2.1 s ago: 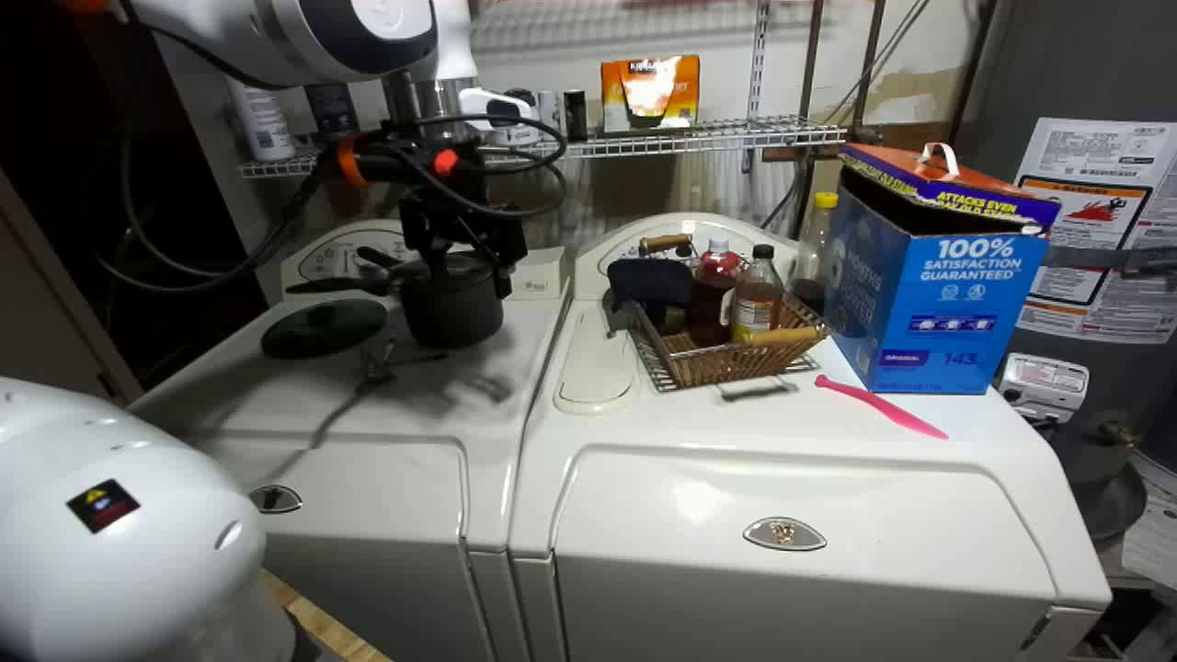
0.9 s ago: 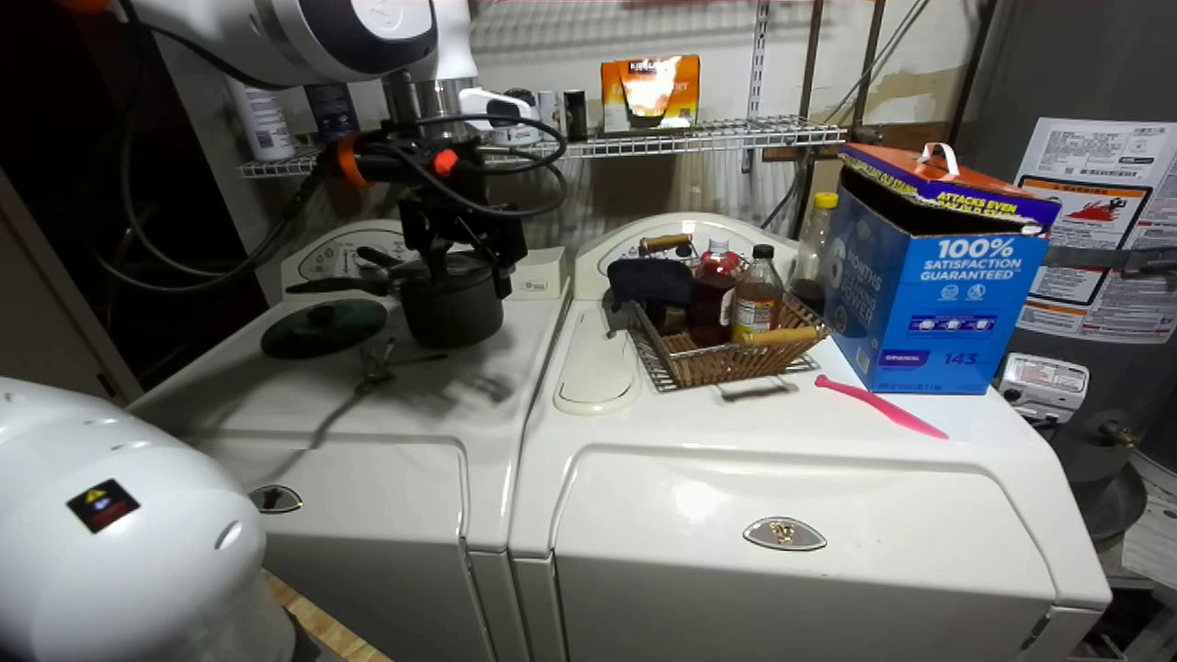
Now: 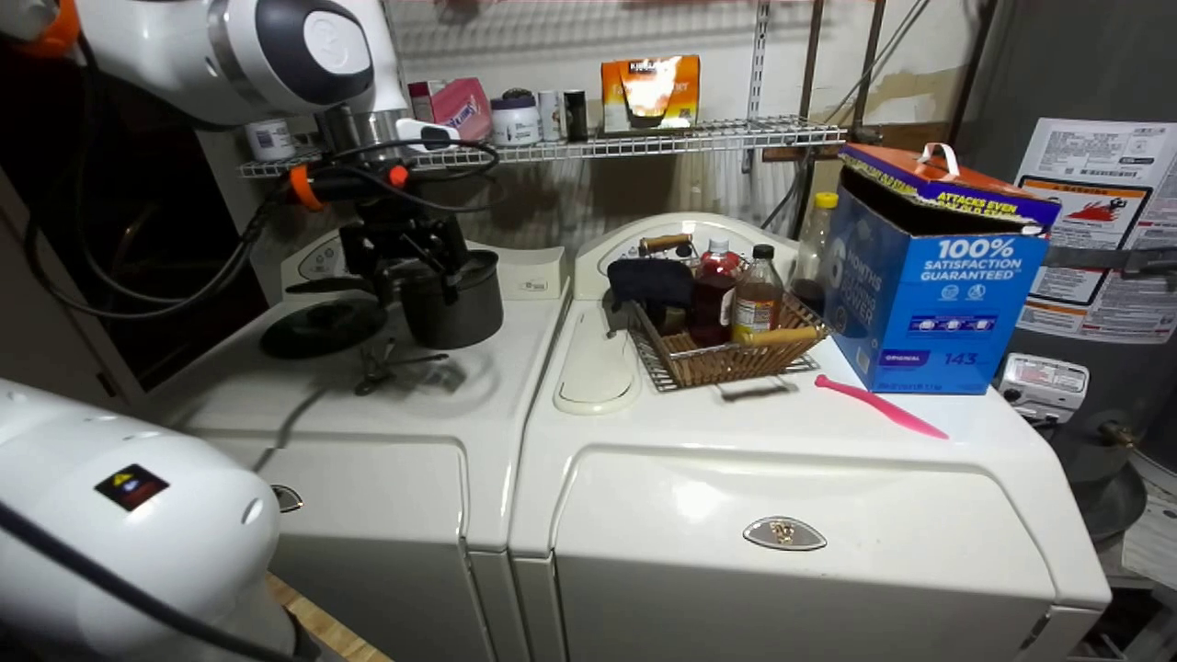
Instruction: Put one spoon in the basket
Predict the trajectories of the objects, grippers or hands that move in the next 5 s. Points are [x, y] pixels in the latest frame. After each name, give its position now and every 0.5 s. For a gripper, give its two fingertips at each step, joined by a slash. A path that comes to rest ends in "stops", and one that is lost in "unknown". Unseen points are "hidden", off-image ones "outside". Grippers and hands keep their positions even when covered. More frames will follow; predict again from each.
gripper: [453, 302]/[393, 305] [393, 314]/[330, 327] [388, 317]/[324, 331] [362, 310]/[299, 327] [360, 317]/[301, 335] [363, 326]/[307, 344] [362, 326]/[307, 345] [387, 303]/[330, 317] [395, 310]/[338, 320] [395, 334]/[340, 348] [399, 335]/[347, 349]

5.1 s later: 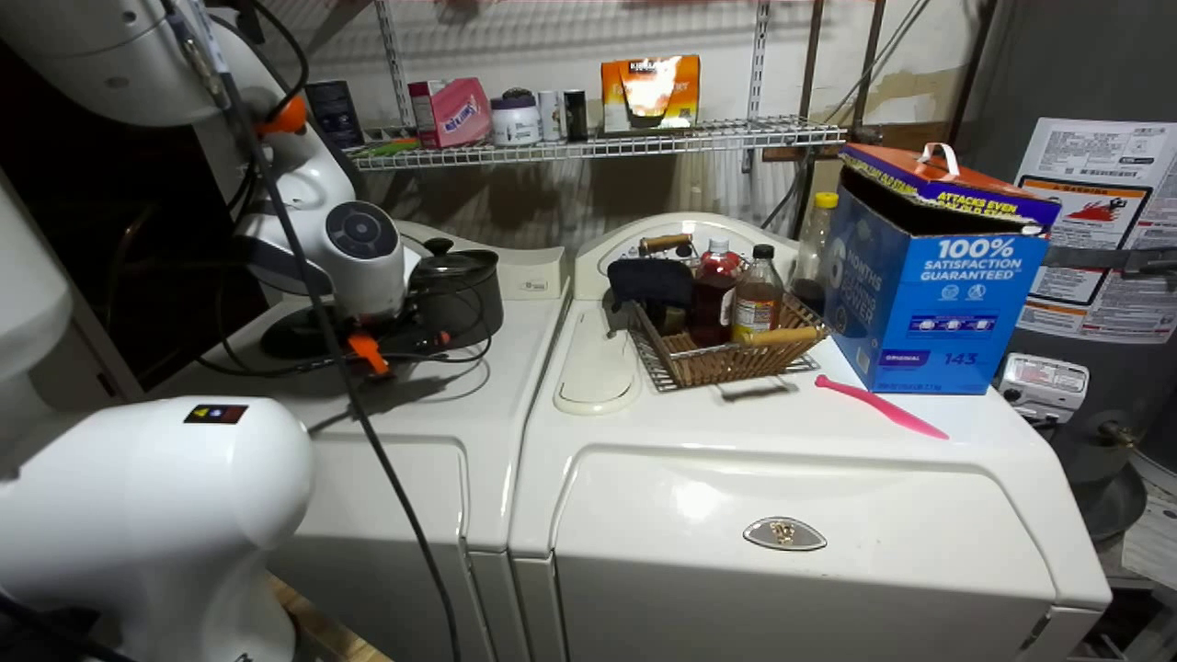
gripper: [400, 336]/[349, 350] [400, 351]/[367, 359] [394, 355]/[378, 360] [384, 356]/[377, 359] [379, 356]/[366, 360] [378, 355]/[364, 361] [375, 344]/[356, 351] [375, 349]/[361, 355] [379, 353]/[361, 360] [381, 355]/[370, 358] [383, 357]/[372, 361]

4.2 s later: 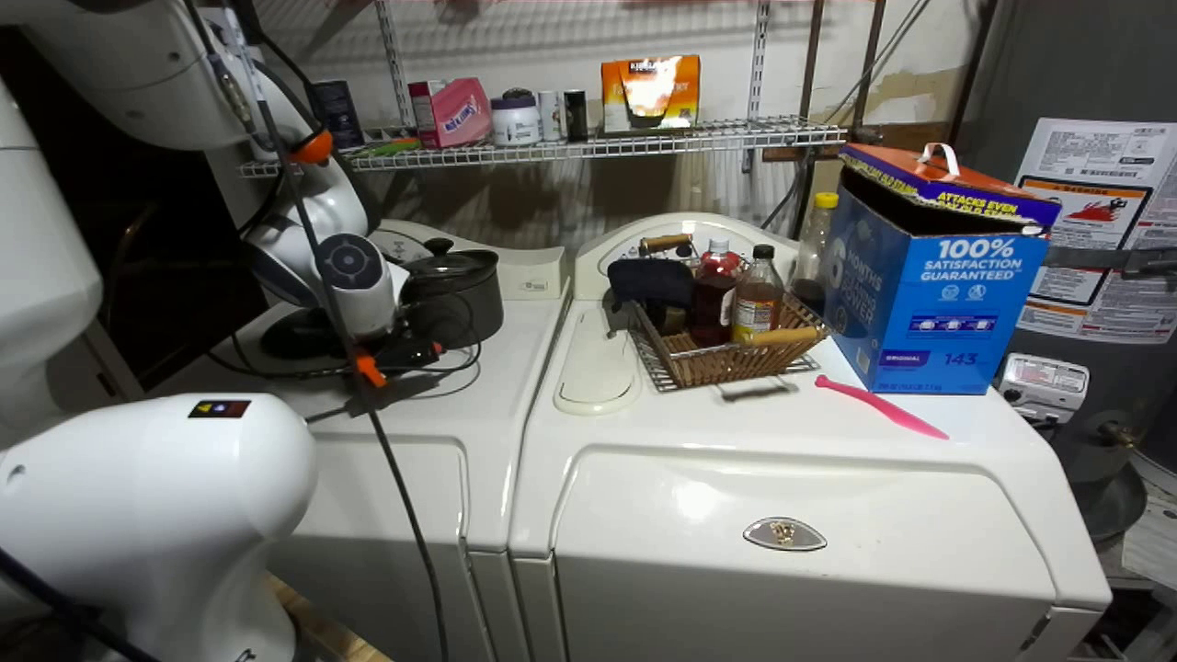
gripper: [380, 353]/[367, 357] [383, 358]/[370, 362] [379, 357]/[376, 358] [379, 358]/[376, 359] [382, 341]/[379, 343] [393, 319]/[389, 320] [386, 365]/[382, 366] [402, 340]/[398, 340] [406, 334]/[402, 334] [425, 327]/[421, 327] [501, 289]/[498, 289]

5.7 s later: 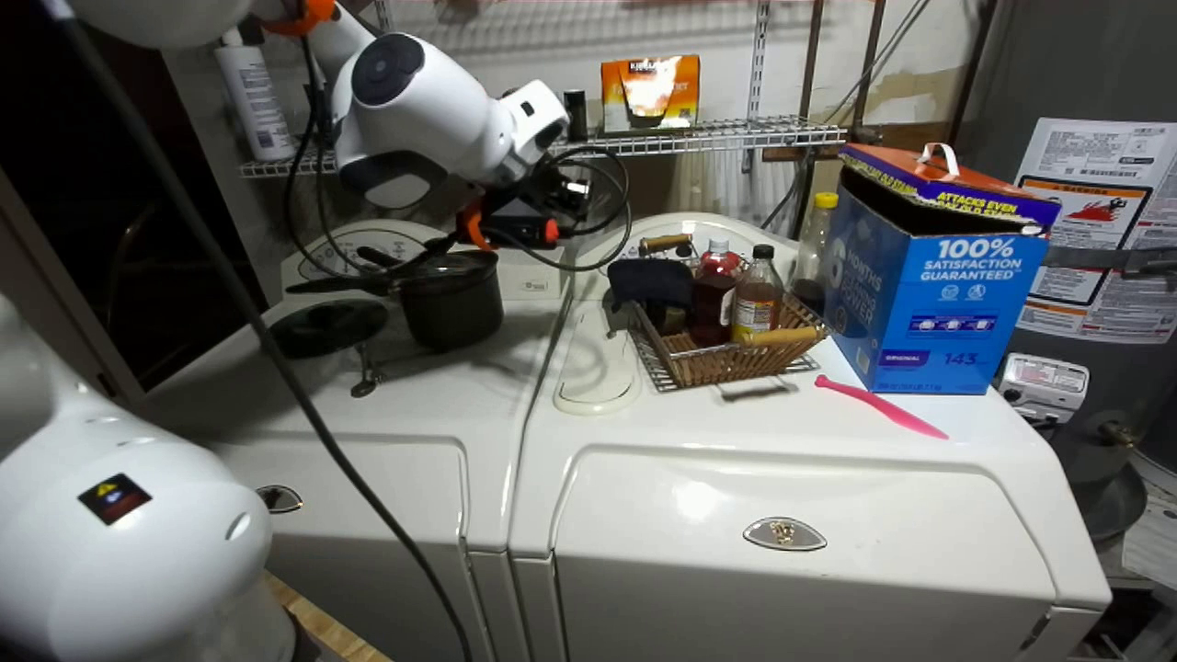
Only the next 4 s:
metal spoon: hidden [612, 279] [622, 292] [632, 306] [642, 316] [651, 325] [655, 332] stops
gripper: [582, 216]/[579, 216] [645, 222]/[642, 222] [653, 250]/[650, 250] [635, 256]/[632, 255] [633, 260]/[630, 260] [648, 267]/[645, 266] [658, 274]/[640, 271] [661, 261]/[620, 260] [632, 259]/[584, 264]

